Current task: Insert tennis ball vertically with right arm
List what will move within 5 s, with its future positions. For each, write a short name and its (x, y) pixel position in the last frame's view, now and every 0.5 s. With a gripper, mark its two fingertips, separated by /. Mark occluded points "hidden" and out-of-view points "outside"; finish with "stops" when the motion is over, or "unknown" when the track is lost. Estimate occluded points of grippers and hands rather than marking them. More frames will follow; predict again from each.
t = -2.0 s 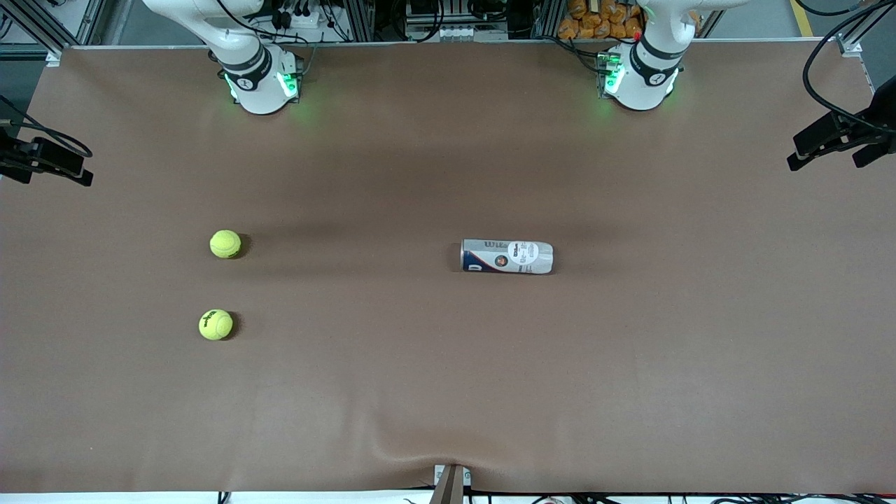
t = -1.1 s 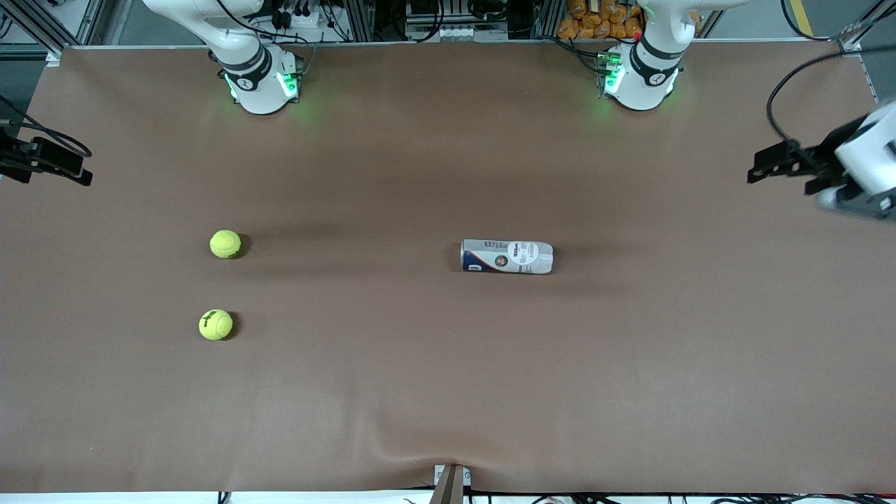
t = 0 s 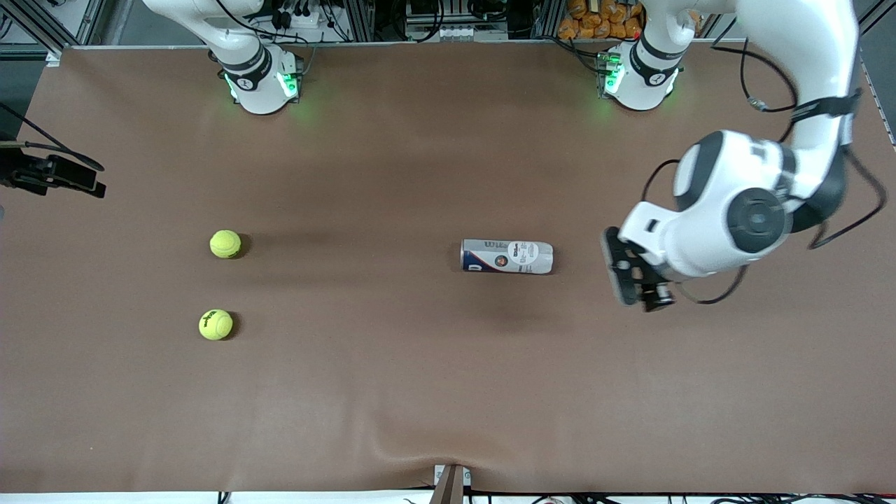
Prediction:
tennis ball can: (507, 256) (507, 256) (507, 256) (507, 256) (507, 255) (507, 255) (503, 256) (487, 263) (472, 269) (453, 273) (429, 272)
robot's left gripper: (623, 251)/(636, 296) (544, 243)/(545, 285) (525, 246)/(524, 284) (520, 244)/(518, 281) (516, 241)/(513, 277) (520, 241)/(517, 275) (522, 245)/(518, 276) (524, 260)/(522, 282) (502, 259)/(503, 286) (466, 261)/(472, 289) (443, 263)/(452, 290)
robot's right gripper: (50, 190)/(103, 192) (57, 196)/(109, 198) (104, 219)/(152, 220) (98, 228)/(142, 228) (169, 266)/(206, 265) (194, 254)/(230, 254) (201, 249)/(235, 250) (197, 240)/(230, 241) (207, 240)/(239, 242) (212, 239)/(240, 241) (210, 246)/(232, 248)

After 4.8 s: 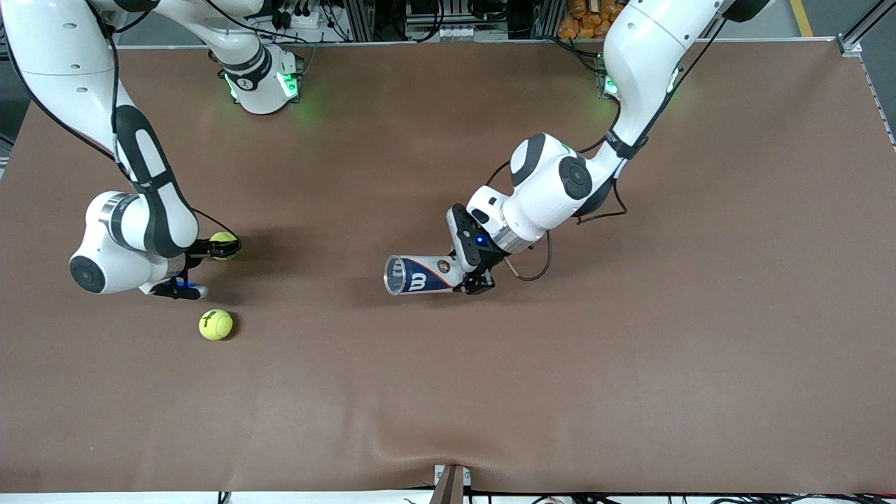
tennis ball can: (435, 274) (419, 269) (403, 256) (389, 248) (377, 240) stops
yellow tennis ball: (223, 246) (214, 256) (200, 269) (231, 270) (261, 255) (305, 240) (338, 230) (359, 223) (369, 222) (379, 240) (386, 252)
robot's left gripper: (448, 262)/(456, 290) (431, 257)/(438, 285) (416, 250)/(418, 279) (394, 245)/(393, 273) (381, 235)/(381, 262) (387, 241)/(387, 269) stops
robot's right gripper: (213, 241)/(235, 243) (205, 252)/(228, 254) (192, 263)/(216, 265) (220, 264)/(244, 270) (256, 244)/(277, 257) (292, 223)/(313, 240) (336, 216)/(356, 236) (358, 208)/(378, 228) (363, 207)/(383, 227) (354, 205)/(382, 235) (311, 223)/(340, 253)

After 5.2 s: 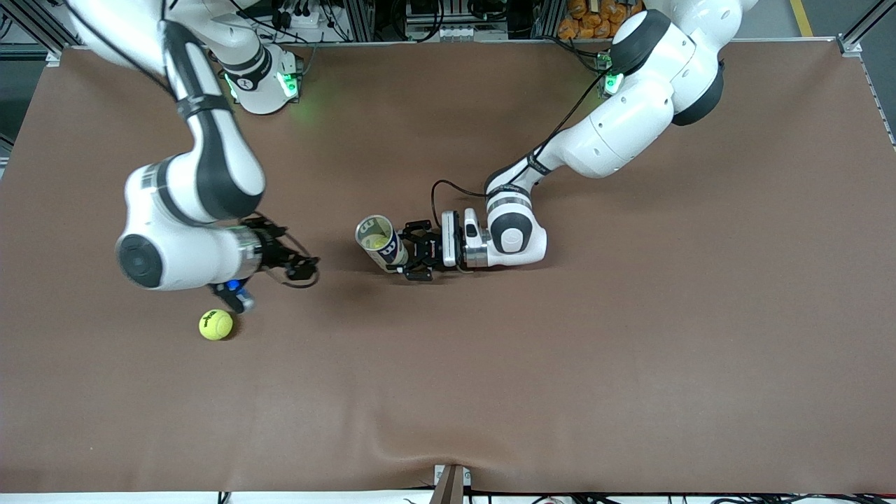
yellow tennis ball: (216, 325) (216, 325) (216, 325) (216, 325) (216, 325) (216, 324) (219, 318) (257, 282) (328, 242) (364, 230) (385, 232)
robot's right gripper: (283, 232)/(313, 260) (206, 259)/(242, 274) (202, 305)/(240, 311) (182, 323)/(220, 326) (196, 322)/(230, 327) (201, 322)/(231, 327) (208, 319)/(232, 322) (245, 279)/(270, 287) (321, 232)/(346, 248) (359, 220)/(381, 239) (377, 220)/(399, 239)

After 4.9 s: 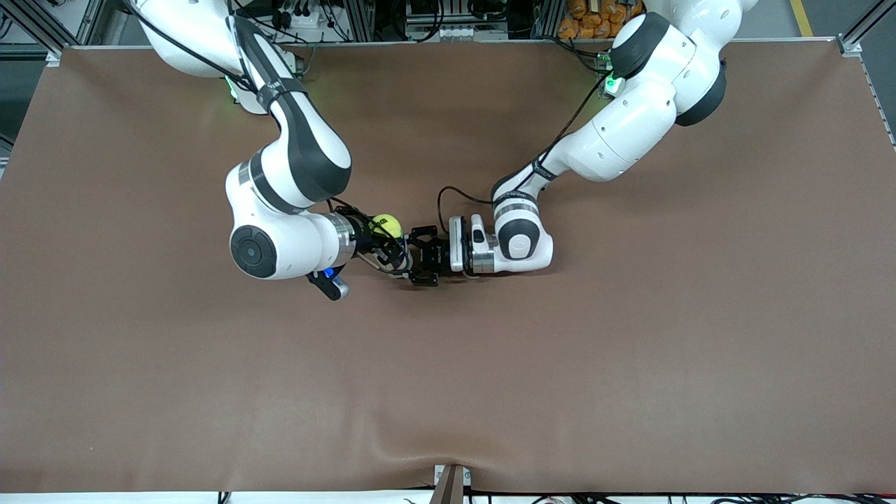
yellow tennis ball: (385, 231) (387, 237) (390, 244) (391, 249) stops
robot's left gripper: (392, 245)/(392, 273) (392, 245)/(392, 273) (392, 245)/(392, 273) (397, 243)/(397, 278) (401, 247)/(402, 283) (416, 245)/(418, 280) (442, 236)/(444, 273) (504, 249)/(504, 288) (562, 246)/(558, 286) (635, 245)/(631, 286) (689, 240)/(691, 284)
robot's right gripper: (377, 220)/(399, 239) (369, 217)/(399, 244) (339, 232)/(368, 260) (256, 253)/(289, 275) (185, 264)/(220, 277) (134, 257)/(174, 264) (65, 219)/(112, 222) (29, 169)/(81, 174) (32, 150)/(85, 157) (28, 160)/(81, 167) (17, 158)/(71, 166)

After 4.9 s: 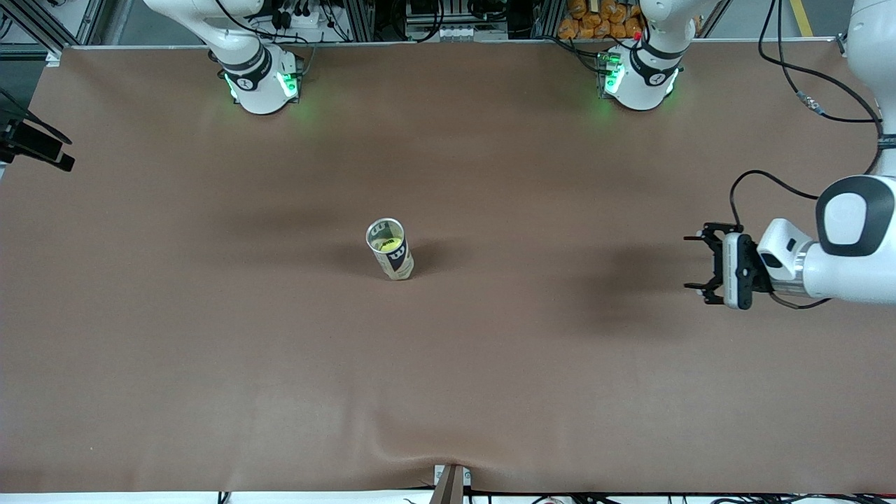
robot's left gripper: (685, 240)/(687, 283) (708, 243)/(716, 288) (709, 228)/(732, 272) (684, 189)/(730, 216) (729, 163)/(785, 167) (763, 161)/(819, 157) (763, 131)/(825, 122) (792, 136)/(853, 128) (778, 163)/(837, 155) (778, 183)/(837, 179) (778, 183)/(837, 179)

